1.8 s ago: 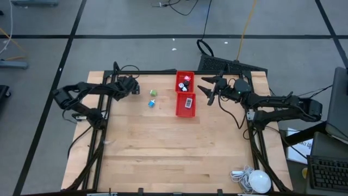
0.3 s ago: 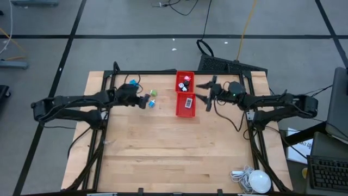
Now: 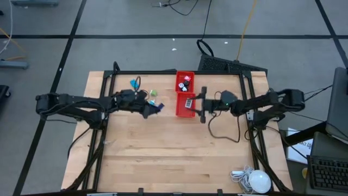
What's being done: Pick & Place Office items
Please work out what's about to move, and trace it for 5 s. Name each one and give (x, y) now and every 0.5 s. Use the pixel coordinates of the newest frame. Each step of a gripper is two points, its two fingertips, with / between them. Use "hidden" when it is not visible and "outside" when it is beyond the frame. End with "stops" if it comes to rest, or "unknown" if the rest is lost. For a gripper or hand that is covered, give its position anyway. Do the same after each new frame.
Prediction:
dark blue eraser: (160, 107) (170, 115) (173, 119) (173, 120) (178, 106) (181, 103) stops
robot's left gripper: (159, 108)/(160, 110) (169, 118)/(169, 120) (172, 121)/(172, 123) (172, 120)/(172, 123) (165, 100)/(164, 108) (155, 84)/(158, 92) (156, 82)/(158, 89) (156, 83)/(158, 90) (138, 81)/(146, 83) (130, 84)/(137, 84) (136, 85)/(142, 85)
robot's right gripper: (186, 106)/(187, 98) (173, 117)/(173, 109) (173, 121)/(172, 115) (172, 120)/(172, 118) (177, 108)/(177, 106) (184, 100)/(184, 98) (183, 107)/(183, 103) (182, 104)/(183, 99) (188, 99)/(189, 94) (188, 99)/(189, 90) (188, 99)/(189, 90)

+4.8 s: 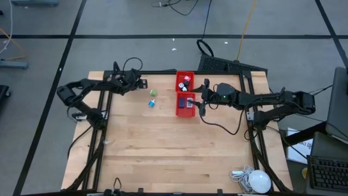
light blue eraser: hidden hidden (135, 110) (127, 113) (128, 113) (127, 113) (124, 114) stops
blue pencil sharpener: (152, 103) (158, 108) (164, 111) stops
robot's left gripper: (135, 83)/(141, 82) (144, 99)/(149, 100) (132, 109)/(137, 110) (128, 113)/(131, 113) (124, 114)/(125, 114) (122, 115)/(127, 115) (125, 113)/(135, 112) (120, 116)/(130, 117) (122, 111)/(131, 114) (117, 116)/(126, 117) (121, 117)/(129, 118)

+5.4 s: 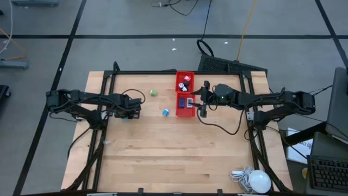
light blue eraser: (125, 115) (145, 104) (168, 116) (175, 130) (177, 124) (177, 126) (179, 128) (181, 104) (185, 106) (188, 107) (184, 110)
robot's left gripper: (124, 117)/(129, 118) (141, 109)/(144, 110) (167, 119)/(167, 122) (172, 133)/(172, 136) (174, 127)/(174, 129) (175, 127)/(174, 130) (175, 114)/(171, 120) (172, 84)/(177, 91) (172, 83)/(177, 90) stops
robot's right gripper: (189, 101)/(190, 93) (189, 97)/(191, 88) (182, 120)/(180, 111) (178, 126)/(176, 117) (178, 126)/(176, 117) (178, 126)/(178, 124) (181, 126)/(180, 125) (182, 104)/(182, 102) (186, 105)/(187, 103) (189, 107)/(189, 105) (188, 112)/(188, 106)

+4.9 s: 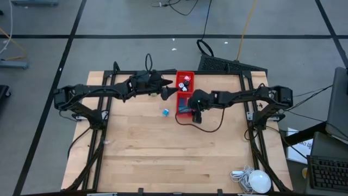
green pencil sharpener: (153, 93) (153, 93) (154, 94) (157, 94) (160, 94) hidden (159, 95) (161, 94) hidden hidden hidden
robot's left gripper: (173, 82)/(178, 88) (166, 86)/(173, 91) (150, 89)/(161, 93) (153, 96)/(162, 102) (150, 95)/(159, 102) (161, 87)/(166, 98) (150, 96)/(156, 105) (158, 87)/(162, 98) (159, 89)/(162, 100) (160, 90)/(162, 96) (167, 99)/(169, 102)

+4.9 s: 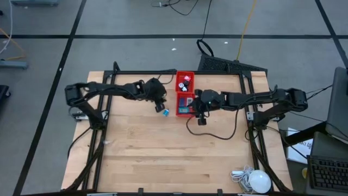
green pencil sharpener: hidden (174, 120) (176, 123) (177, 126) (179, 119) (181, 108) hidden hidden hidden (188, 85) (188, 85)
robot's left gripper: (164, 96)/(166, 99) (177, 118)/(176, 121) (179, 121)/(179, 123) (180, 124)/(180, 126) (182, 115)/(180, 120) (176, 99)/(173, 108) (176, 88)/(178, 97) (176, 85)/(178, 94) (176, 84)/(179, 92) (176, 82)/(179, 89) (163, 99)/(169, 107)
robot's right gripper: (188, 112)/(187, 107) (183, 117)/(182, 110) (182, 128)/(180, 119) (177, 129)/(175, 122) (178, 129)/(176, 125) (182, 102)/(182, 97) (188, 80)/(190, 77) (186, 84)/(188, 81) (183, 87)/(188, 79) (188, 101)/(188, 90) (195, 107)/(194, 95)

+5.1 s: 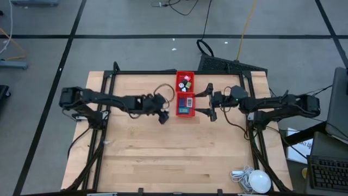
blue pencil sharpener: (166, 113) hidden hidden (170, 99) (186, 102) (187, 98) (188, 100) (187, 101) (187, 101) (189, 92) (190, 83)
robot's left gripper: (163, 103)/(169, 110) (162, 110)/(167, 115) (163, 110)/(166, 112) (170, 99)/(171, 102) (186, 102)/(187, 106) (187, 98)/(188, 101) (189, 101)/(189, 104) (189, 101)/(190, 104) (189, 99)/(190, 106) (180, 84)/(183, 94) (161, 83)/(164, 94)
robot's right gripper: (195, 107)/(194, 95) (195, 107)/(194, 95) (195, 107)/(194, 95) (191, 107)/(192, 95) (187, 108)/(191, 97) (187, 106)/(193, 96) (188, 106)/(191, 99) (188, 106)/(191, 101) (188, 106)/(190, 101) (188, 102)/(190, 97) (189, 86)/(192, 82)

